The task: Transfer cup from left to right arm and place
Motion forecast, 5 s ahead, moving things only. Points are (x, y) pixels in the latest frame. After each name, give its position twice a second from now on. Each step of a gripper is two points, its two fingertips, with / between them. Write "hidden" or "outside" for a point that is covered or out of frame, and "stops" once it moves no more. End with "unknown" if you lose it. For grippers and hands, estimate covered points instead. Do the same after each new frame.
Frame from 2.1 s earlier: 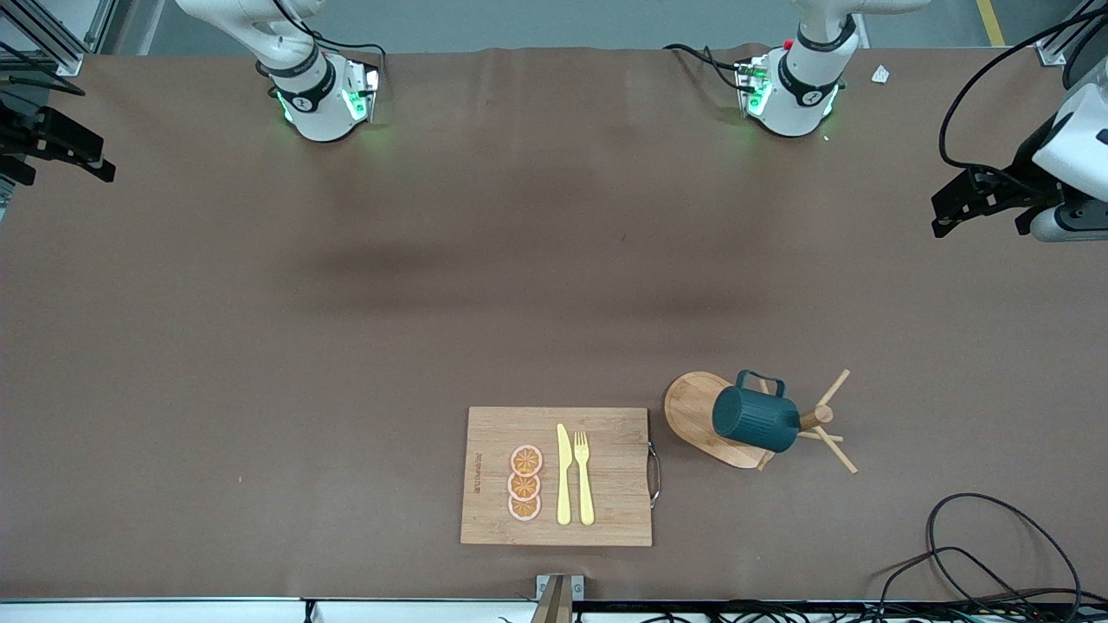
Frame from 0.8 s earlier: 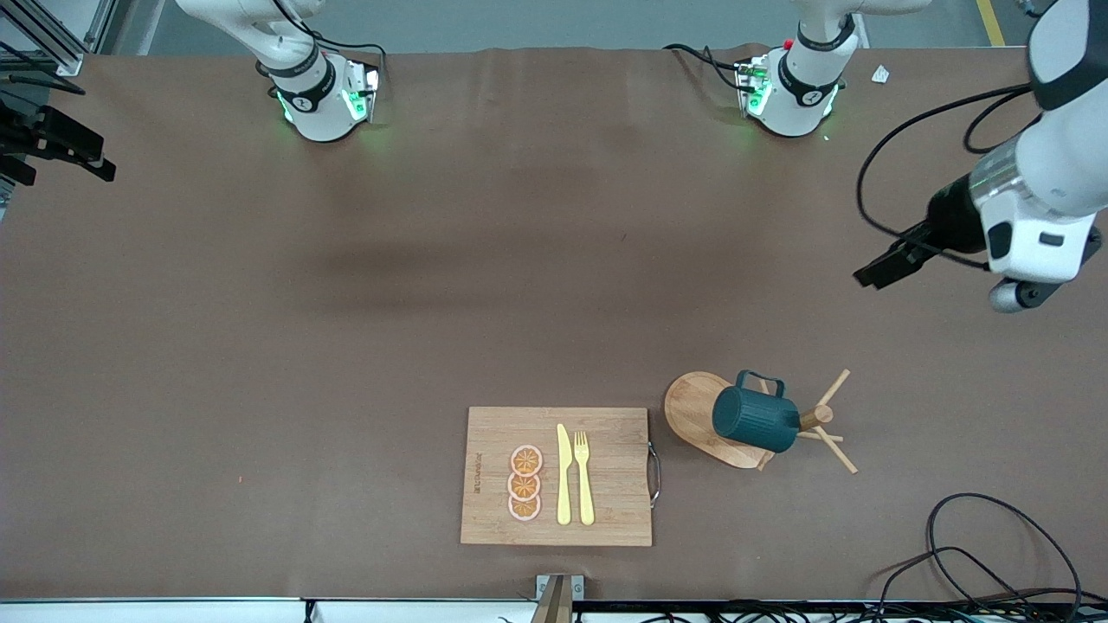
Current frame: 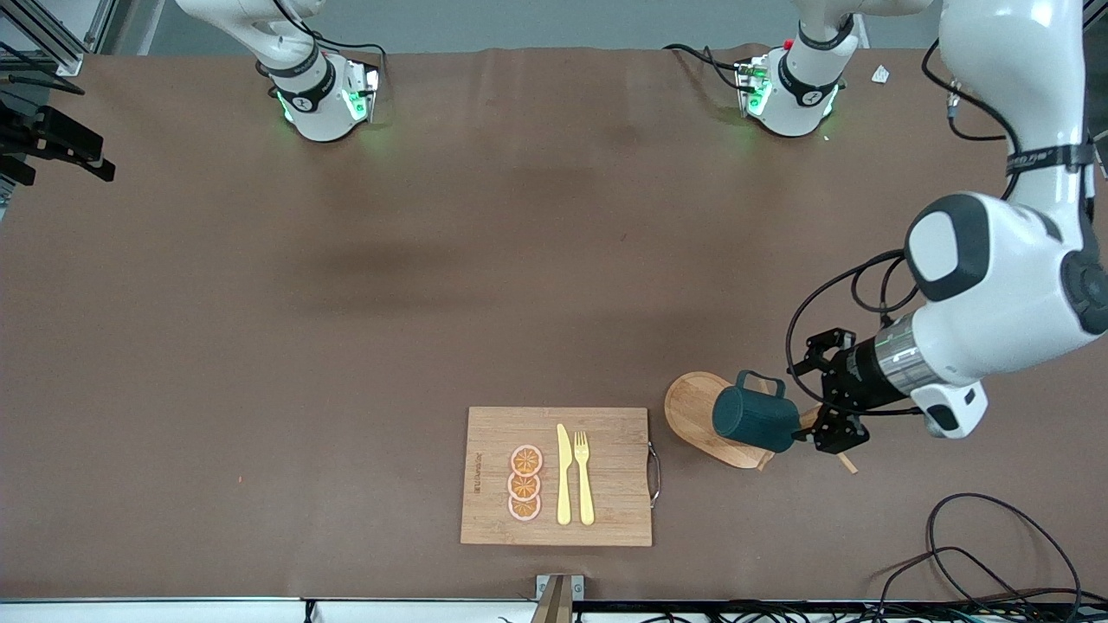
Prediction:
dark teal mug: (755, 415) (755, 415) (748, 416) (741, 417) (710, 399) (621, 343) (532, 298) (488, 286) (488, 287) (495, 281) (497, 279)
robot's left gripper: (797, 437)/(792, 377) (767, 447)/(761, 390) (754, 454)/(748, 397) (750, 453)/(745, 402) (720, 437)/(717, 384) (586, 352)/(608, 312) (495, 299)/(536, 279) (458, 286)/(502, 280) (469, 292)/(508, 291) (476, 288)/(514, 286) (475, 266)/(516, 256)
robot's right gripper: (35, 178)/(110, 174) (33, 178)/(108, 174) (33, 178)/(108, 174) (33, 178)/(108, 174) (33, 178)/(108, 174) (32, 178)/(107, 174) (30, 178)/(105, 174) (35, 187)/(109, 184) (48, 221)/(118, 219) (86, 268)/(150, 269) (133, 259)/(189, 284)

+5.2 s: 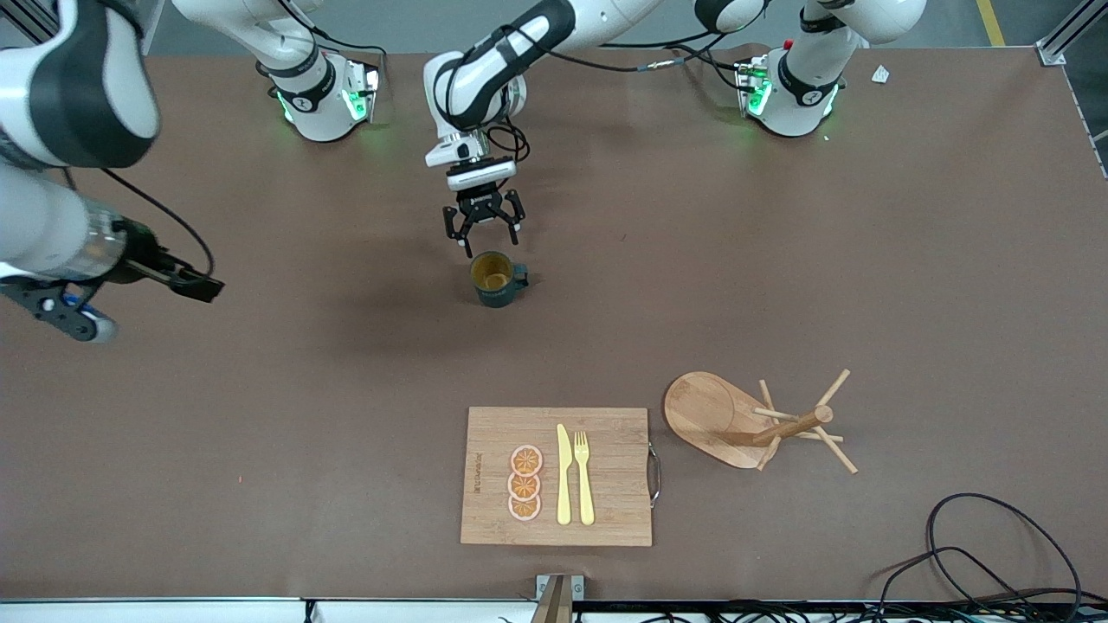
dark teal mug: (497, 279) (497, 279) (497, 279) (497, 279) (497, 279) (497, 279) (497, 279) (493, 282) (447, 289) (385, 296) (324, 304)
robot's left gripper: (472, 256)/(514, 243) (474, 240)/(521, 221) (542, 274)/(599, 256) (668, 321)/(734, 308) (813, 307)/(886, 300) (909, 286)/(984, 294) (961, 276)/(1033, 283) (966, 229)/(1040, 237) (958, 232)/(1031, 235) (950, 239)/(1028, 242) (912, 235)/(991, 238)
robot's right gripper: (167, 255)/(218, 288) (284, 241)/(321, 286) (343, 241)/(369, 289) (409, 232)/(424, 280) (457, 227)/(464, 273) (488, 234)/(492, 277) (487, 246)/(489, 272) (487, 263)/(488, 266) (458, 281)/(460, 283) (383, 295)/(385, 296) (292, 311)/(294, 310)

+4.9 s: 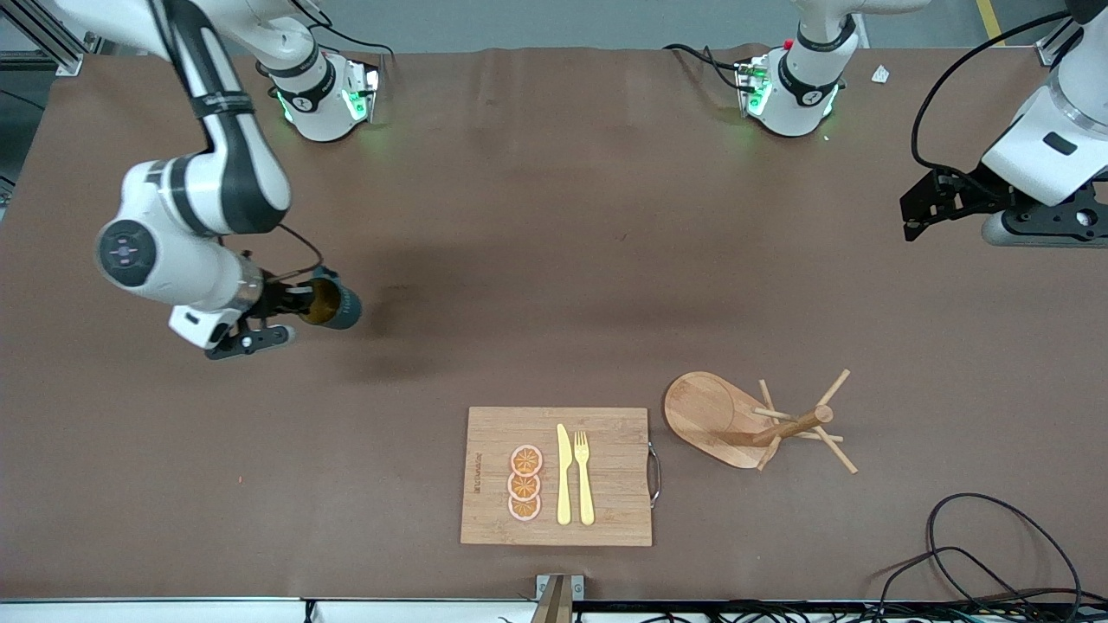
dark teal mug: (329, 303) (279, 310) (241, 313) (251, 305) (260, 301) stops
robot's left gripper: (911, 235)/(990, 238) (892, 231)/(965, 236) (922, 231)/(995, 234) (932, 233)/(1009, 233) stops
robot's right gripper: (302, 309)/(305, 308) (226, 326)/(228, 323) (218, 332)/(219, 329) (236, 323)/(236, 321) (249, 319)/(250, 316) (247, 326)/(251, 306) (204, 324)/(228, 280) (147, 305)/(188, 264) (123, 287)/(179, 267) (121, 249)/(182, 251) (55, 235)/(126, 239)

